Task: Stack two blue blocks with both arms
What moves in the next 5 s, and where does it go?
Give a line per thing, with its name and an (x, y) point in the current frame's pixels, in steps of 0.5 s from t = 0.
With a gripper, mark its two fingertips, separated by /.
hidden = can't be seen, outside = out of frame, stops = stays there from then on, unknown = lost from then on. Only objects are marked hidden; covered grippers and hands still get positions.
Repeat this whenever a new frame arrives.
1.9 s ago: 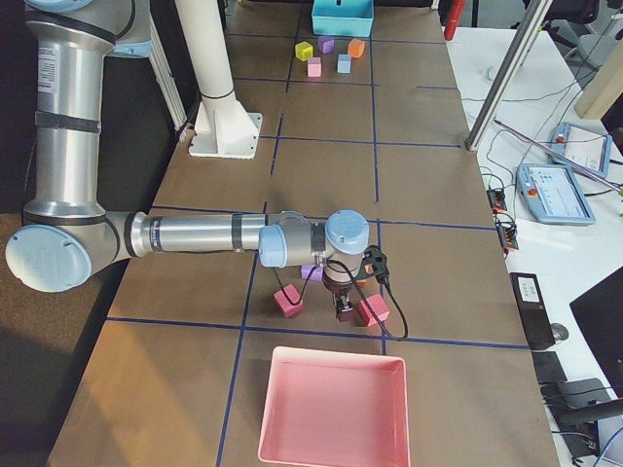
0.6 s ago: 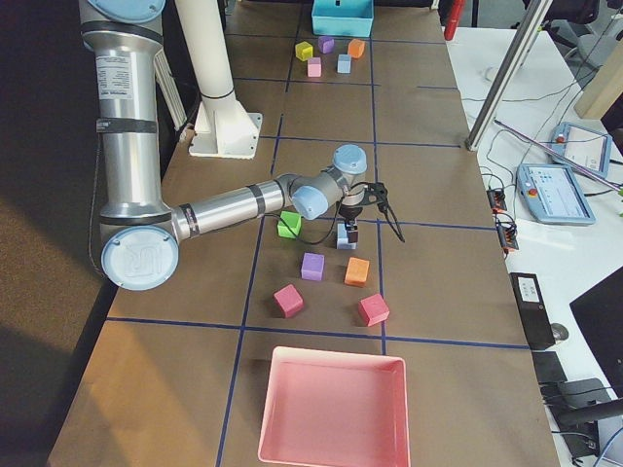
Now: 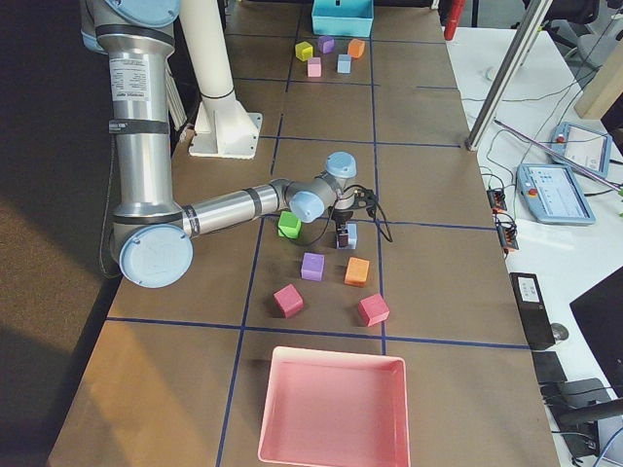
light blue block: (347, 235) (349, 229) (351, 212) (352, 175) (353, 137) stops
robot's left gripper: outside/(337, 7) outside/(337, 7) outside/(337, 7) (341, 0)/(337, 7) (340, 1)/(337, 8) (341, 1)/(337, 8) (341, 1)/(337, 8) (344, 0)/(340, 7) outside/(351, 6) (361, 4)/(356, 10) (355, 30)/(352, 37)
robot's right gripper: (340, 224)/(343, 246) (343, 230)/(346, 247) (352, 200)/(353, 212) (359, 136)/(358, 146) (353, 130)/(352, 139) (353, 127)/(352, 141) (366, 117)/(365, 132) (392, 151)/(398, 171) (371, 220)/(386, 246) (330, 274)/(343, 305) (328, 276)/(339, 308)

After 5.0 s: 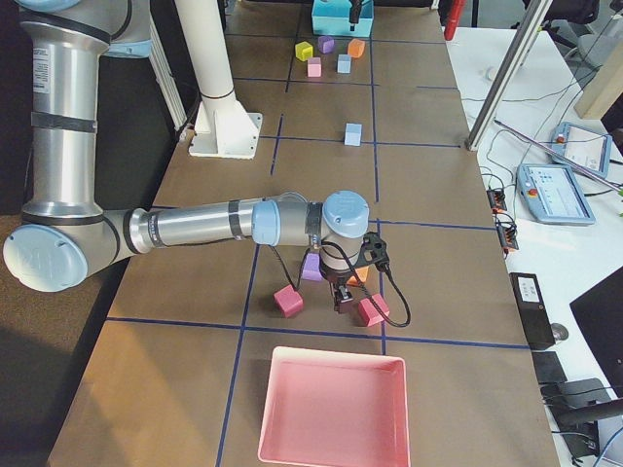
light blue block: (344, 63) (344, 63) (344, 63) (347, 65) (352, 69) (358, 73) (354, 102) (354, 117) stops
robot's left gripper: (355, 29)/(352, 37) (348, 49)/(346, 57) (344, 56)/(342, 65) (344, 62)/(342, 70) (350, 66)/(348, 72) (356, 74)/(356, 81) (351, 107)/(351, 115) (353, 117)/(353, 126) (354, 119)/(354, 128) (360, 104)/(361, 117) (372, 60)/(368, 70)

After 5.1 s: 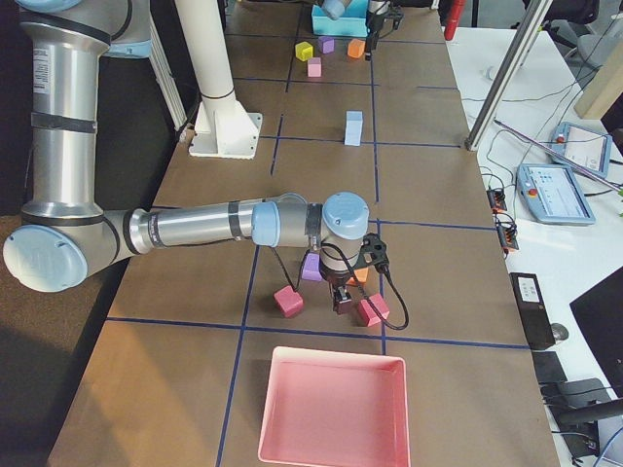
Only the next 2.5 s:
robot's left gripper: (374, 47)/(369, 57) (370, 6)/(364, 14) outside outside/(339, 0) stops

